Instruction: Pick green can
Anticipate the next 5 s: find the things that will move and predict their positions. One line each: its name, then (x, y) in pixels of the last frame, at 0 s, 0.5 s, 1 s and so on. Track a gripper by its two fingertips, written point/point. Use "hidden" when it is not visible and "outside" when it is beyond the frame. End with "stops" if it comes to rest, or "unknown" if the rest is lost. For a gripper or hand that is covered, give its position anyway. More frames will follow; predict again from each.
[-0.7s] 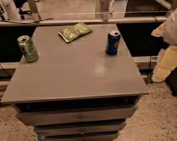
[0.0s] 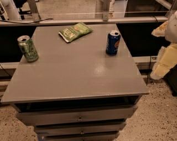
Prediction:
robot gripper: (153, 77)/(153, 33) (125, 73)/(131, 36) (96, 69)/(110, 39) (78, 72)/(95, 42) (71, 75)/(88, 45) (60, 79)/(78, 49) (48, 80)/(66, 51) (34, 75)/(54, 48) (25, 70)/(44, 44) (19, 65)/(37, 41) (17, 63)/(33, 40)

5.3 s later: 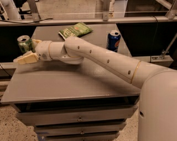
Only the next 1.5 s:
robot gripper: (15, 61)/(30, 40) (19, 56)/(26, 45) stops

